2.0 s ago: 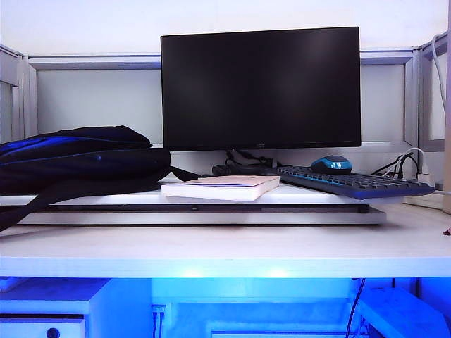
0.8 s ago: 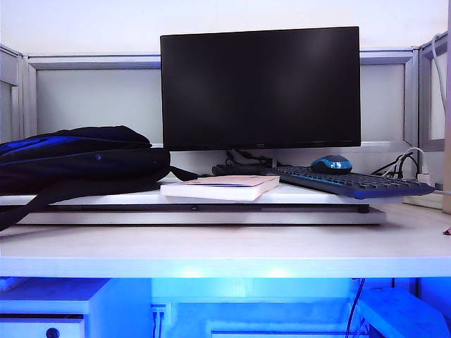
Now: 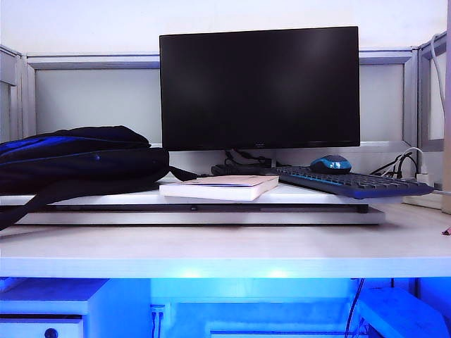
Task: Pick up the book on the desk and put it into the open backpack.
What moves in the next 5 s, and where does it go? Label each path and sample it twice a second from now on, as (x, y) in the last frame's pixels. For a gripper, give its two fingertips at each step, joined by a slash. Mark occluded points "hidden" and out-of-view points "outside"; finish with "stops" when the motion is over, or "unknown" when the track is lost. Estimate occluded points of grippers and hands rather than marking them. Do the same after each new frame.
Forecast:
pink and white book: (220, 187) (220, 187) (220, 187) (220, 187) (220, 187) (218, 185) (216, 180) (208, 163) (208, 141) (188, 126) (170, 121)
robot's left gripper: outside (36, 15)/outside (52, 99)/(61, 38) (19, 115)/(29, 57) (24, 119)/(34, 61) (25, 119)/(35, 60) (20, 133)/(35, 76) (41, 116)/(52, 67) (41, 156)/(55, 108) (57, 150)/(70, 106) (59, 124)/(60, 123)
robot's right gripper: outside outside (292, 72)/(299, 133) (272, 134)/(280, 188) (242, 166)/(251, 216) (228, 168)/(233, 203) (228, 170)/(230, 177) (224, 152)/(225, 159) (226, 125)/(227, 132) (216, 112)/(216, 119) (171, 84)/(173, 90)

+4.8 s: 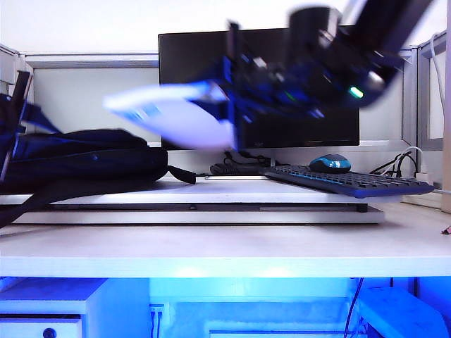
pink and white book: (173, 114) (166, 128) (152, 132) (134, 133) (131, 126) (128, 145) (125, 163) (124, 173) (124, 177) stops
black backpack with blue lining: (63, 163) (73, 152) (89, 143) (105, 138) (107, 133) (105, 143) (103, 166) (101, 179) (101, 183) stops
robot's left gripper: (60, 139)/(62, 134) (65, 101)/(65, 99) (139, 74)/(138, 72) (142, 58)/(142, 56) (149, 51)/(149, 49) (156, 53)/(156, 51) (143, 106)/(144, 61) (80, 116)/(86, 76) (58, 45)/(63, 10) outside outside
robot's right gripper: (186, 84)/(186, 91) (176, 101)/(178, 107) (164, 95)/(165, 101) (141, 121)/(142, 127) (137, 108)/(138, 115) (147, 130)/(147, 138) (159, 113)/(163, 159) (230, 92)/(233, 131) (283, 35)/(294, 64) outside outside

